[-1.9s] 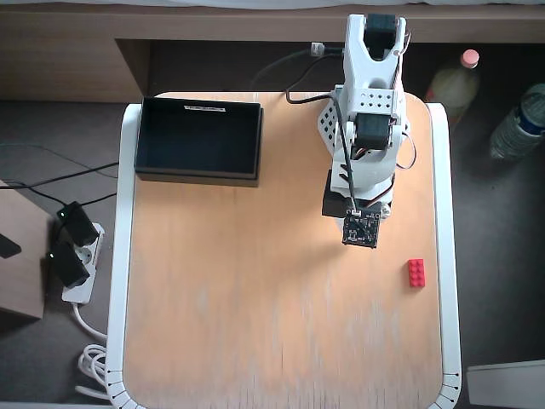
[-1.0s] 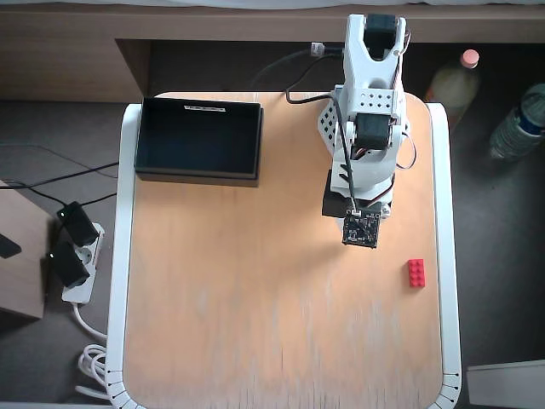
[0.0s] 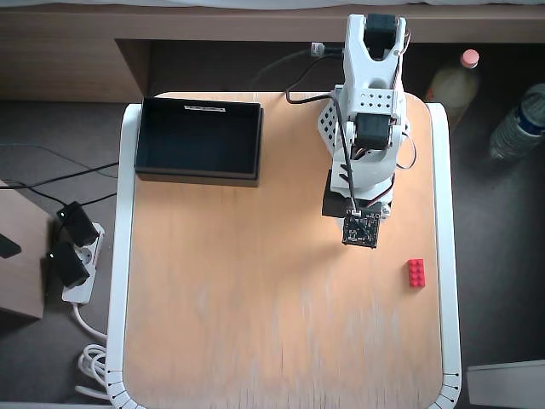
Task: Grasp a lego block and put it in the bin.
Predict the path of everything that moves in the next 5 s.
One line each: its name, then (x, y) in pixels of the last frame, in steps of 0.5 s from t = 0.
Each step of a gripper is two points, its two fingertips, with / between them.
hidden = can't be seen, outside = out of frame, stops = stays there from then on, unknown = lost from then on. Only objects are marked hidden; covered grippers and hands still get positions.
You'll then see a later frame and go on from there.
gripper: (358, 306)/(358, 305) (358, 306)/(358, 305) (358, 306)/(358, 305) (358, 306)/(358, 306) (357, 323)/(357, 323) (390, 354)/(390, 353) (436, 358)/(432, 356) (438, 371)/(424, 361) (438, 379)/(421, 365) (451, 384)/(432, 371) (450, 384)/(433, 372)

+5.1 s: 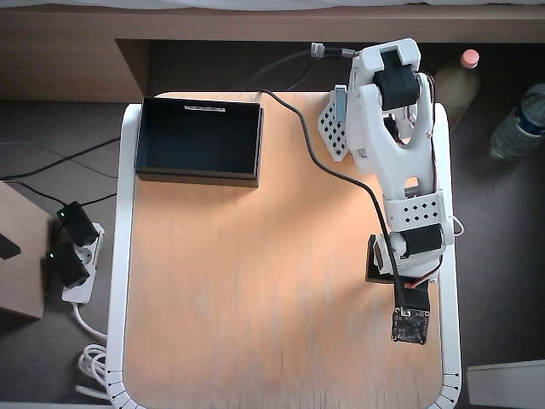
red lego brick: hidden hidden hidden hidden (267, 226) (219, 164) (209, 156) (199, 148) (191, 141) hidden hidden
gripper: (451, 384)/(435, 374) (455, 382)/(449, 379) (432, 387)/(428, 384) (347, 387)/(344, 383) (189, 288)/(191, 286) (104, 159)/(109, 161) (81, 126)/(86, 129) (70, 115)/(75, 117) (69, 115)/(79, 120) (67, 135)/(78, 139) (126, 203)/(127, 204)

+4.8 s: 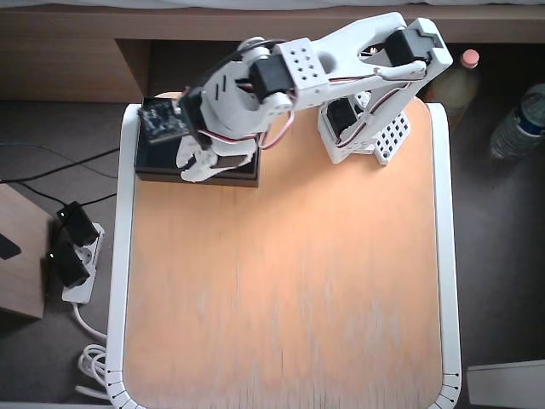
gripper: (93, 174)/(94, 174) (205, 245)/(205, 245) (317, 283)/(316, 283) (350, 297)/(350, 297) (351, 306)/(351, 306) stops

